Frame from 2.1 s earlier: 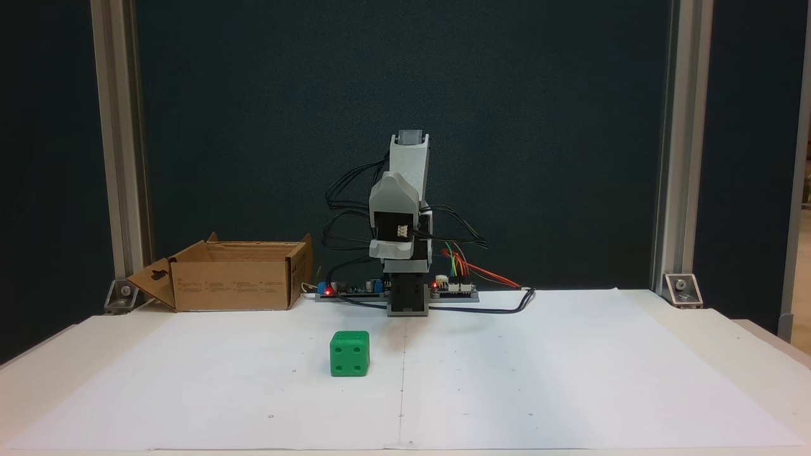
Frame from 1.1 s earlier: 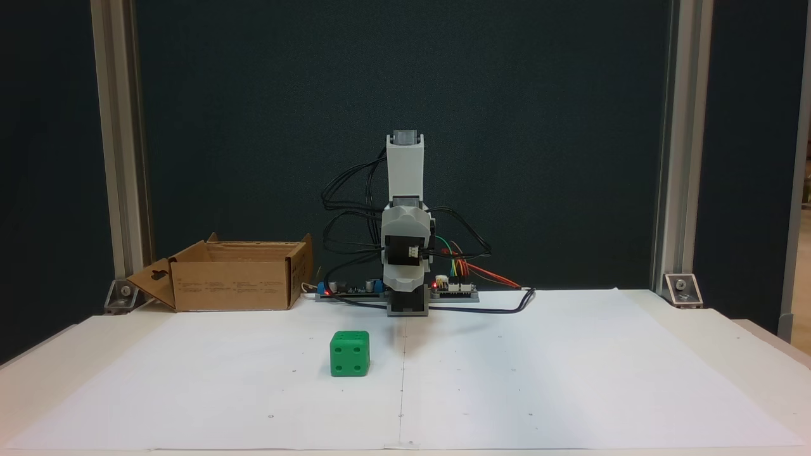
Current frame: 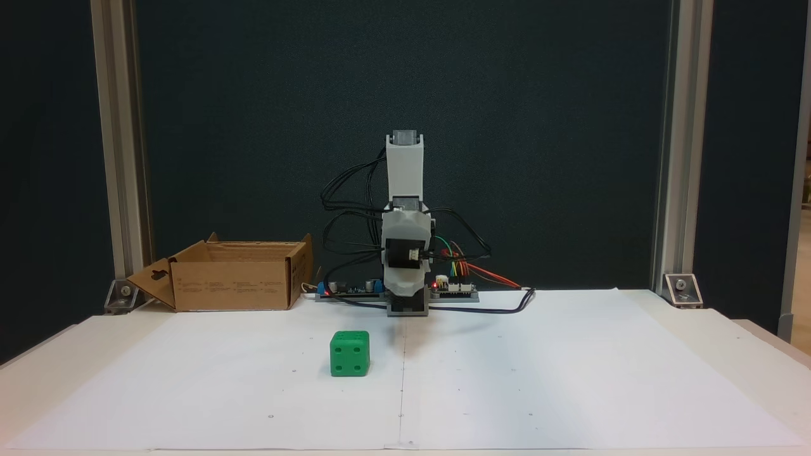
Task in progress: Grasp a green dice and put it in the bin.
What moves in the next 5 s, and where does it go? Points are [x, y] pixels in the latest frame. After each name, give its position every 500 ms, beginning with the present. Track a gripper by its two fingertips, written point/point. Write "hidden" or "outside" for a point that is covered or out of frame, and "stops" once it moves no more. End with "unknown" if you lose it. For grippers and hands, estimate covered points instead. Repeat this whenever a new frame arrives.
gripper: [411, 211]/[410, 264] [399, 226]/[400, 276] [394, 255]/[400, 292] [382, 255]/[391, 275] [368, 230]/[384, 239] [343, 246]/[366, 248] [348, 267]/[362, 263] [348, 284]/[361, 275] [349, 303]/[361, 290] [348, 336]/[360, 320] [350, 350]/[361, 335]

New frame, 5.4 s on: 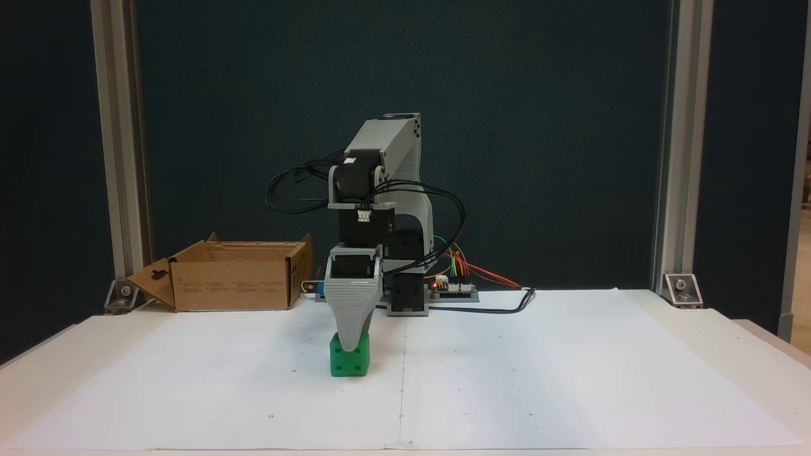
green dice: [350, 353] [350, 353] [350, 353] [350, 353] [350, 353] [350, 353] [350, 353] [336, 317] [314, 256] [291, 195] [257, 200]
gripper: [348, 361]/[360, 345] [347, 377]/[359, 358] [344, 382]/[356, 363] [339, 382]/[353, 364] [342, 387]/[353, 369] [340, 391]/[351, 373] [332, 390]/[343, 374] [339, 387]/[344, 377] [331, 294]/[340, 290] [273, 208]/[293, 213] [229, 201]/[249, 208]

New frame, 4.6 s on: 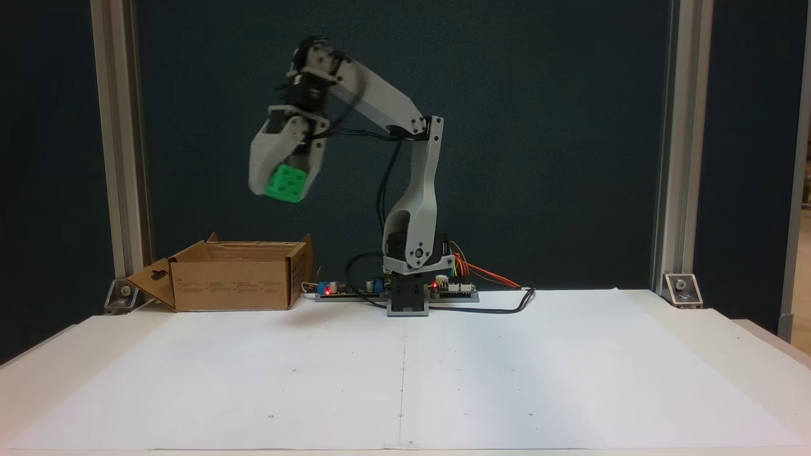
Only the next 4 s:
green dice: [286, 182] [253, 208] [237, 258] hidden hidden hidden hidden hidden hidden
gripper: [252, 195]/[274, 201] [226, 209]/[246, 215] [211, 262]/[231, 265] [171, 192]/[210, 211] [249, 152]/[285, 190] [385, 199]/[392, 243] [390, 215]/[395, 265] [396, 178]/[399, 233] [396, 185]/[399, 239]

